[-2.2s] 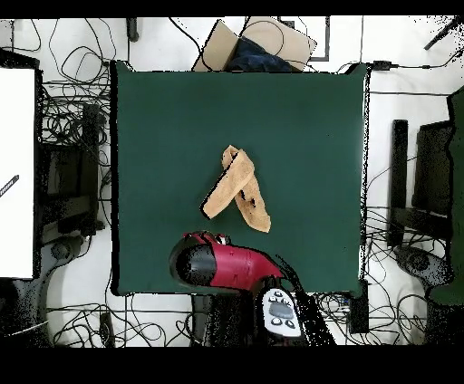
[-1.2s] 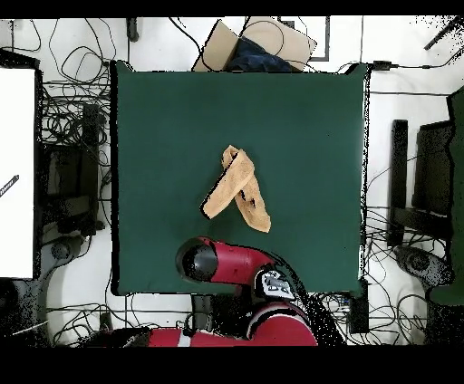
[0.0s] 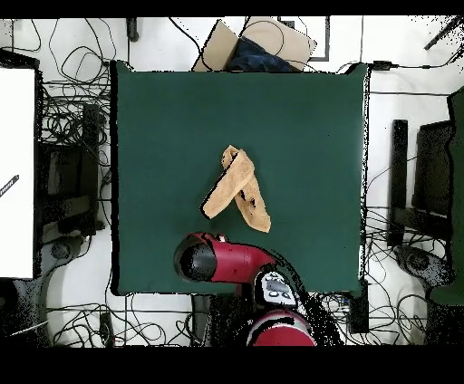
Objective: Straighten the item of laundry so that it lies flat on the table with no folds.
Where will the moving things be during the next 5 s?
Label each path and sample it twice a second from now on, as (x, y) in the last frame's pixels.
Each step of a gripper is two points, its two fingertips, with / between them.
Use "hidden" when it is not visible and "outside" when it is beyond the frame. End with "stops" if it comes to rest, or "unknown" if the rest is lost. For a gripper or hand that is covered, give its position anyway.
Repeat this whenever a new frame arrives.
gripper: (202, 238)/(215, 237) (195, 232)/(209, 231) (189, 223)/(203, 222) (186, 216)/(200, 215) (190, 212)/(204, 211) (196, 209)/(210, 208) (195, 207)/(209, 207) (202, 202)/(203, 202) (200, 202)/(200, 202) (202, 204)/(202, 204) (201, 209)/(201, 209)

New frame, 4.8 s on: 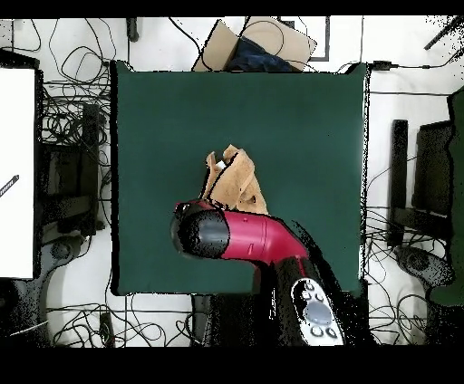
gripper: (202, 207)/(202, 207) (198, 216)/(198, 216) (196, 217)/(196, 217) (188, 209)/(204, 208) (193, 210)/(209, 209) (208, 210)/(224, 209) (213, 204)/(228, 203) (212, 203)/(227, 202) (211, 201)/(225, 200) (218, 197)/(218, 197) (217, 197)/(219, 197)

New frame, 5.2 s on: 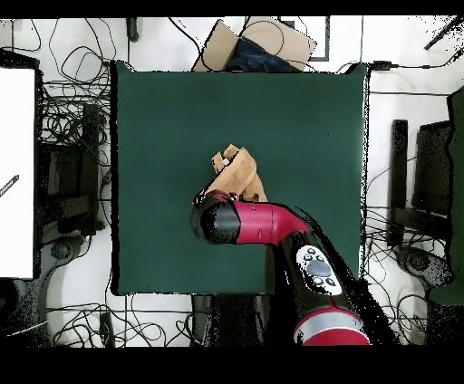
tan towel: (236, 185) (235, 186) (231, 188) (227, 191) (226, 191) (226, 191) (227, 191) (228, 191) (228, 191) (226, 192) (220, 195)
gripper: (212, 198)/(224, 197) (209, 199)/(224, 197) (200, 207)/(214, 205) (198, 214)/(211, 212) (198, 214)/(211, 212) (198, 214)/(211, 212) (199, 212)/(212, 210) (208, 210)/(212, 210) (209, 210)/(210, 210) (205, 215)/(206, 215) (191, 227)/(193, 227)

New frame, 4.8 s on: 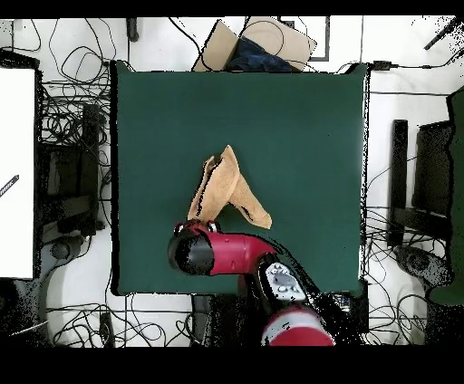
tan towel: (223, 193) (211, 199) (189, 223) (174, 235) (169, 223) (205, 201) (203, 191) (172, 199) (157, 204) (169, 198) (199, 190)
gripper: (198, 223)/(199, 223) (184, 231)/(185, 230) (163, 259)/(165, 259) (149, 279)/(151, 278) (148, 261)/(150, 261) (195, 221)/(197, 221) (183, 209)/(185, 209) (141, 219)/(143, 219) (120, 228)/(122, 228) (160, 215)/(162, 215) (230, 205)/(231, 205)

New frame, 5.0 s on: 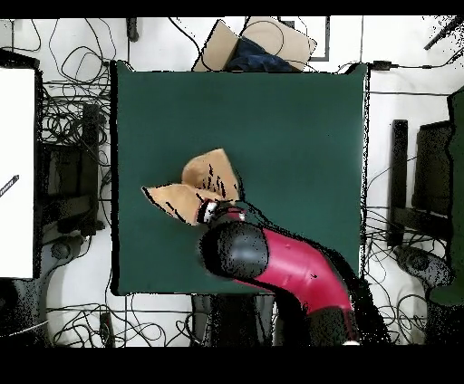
tan towel: (199, 190) (212, 191) (212, 191) (212, 192) (214, 194) (216, 197) stops
gripper: (232, 206)/(233, 206) (224, 216)/(226, 216) (210, 219)/(225, 218) (211, 220)/(226, 219) (207, 217)/(223, 215) (184, 220)/(202, 218) (169, 224)/(186, 220) (165, 219)/(180, 216) (163, 222)/(177, 219) (176, 227)/(190, 224) (185, 226)/(199, 223)

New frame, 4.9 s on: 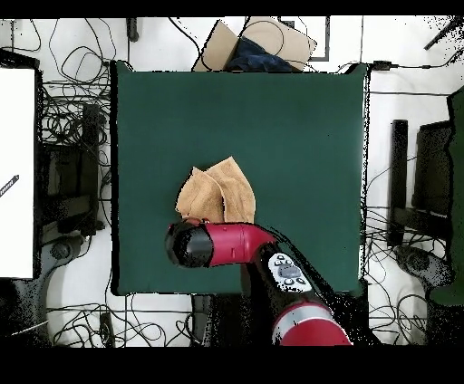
gripper: (182, 227)/(196, 224) (191, 224)/(205, 221) (193, 223)/(207, 220) (182, 218)/(196, 215) (178, 209)/(193, 206) (179, 203)/(193, 200) (179, 205)/(193, 202) (178, 211)/(192, 209) (178, 213)/(191, 210) (185, 211)/(185, 211) (184, 211)/(185, 211)

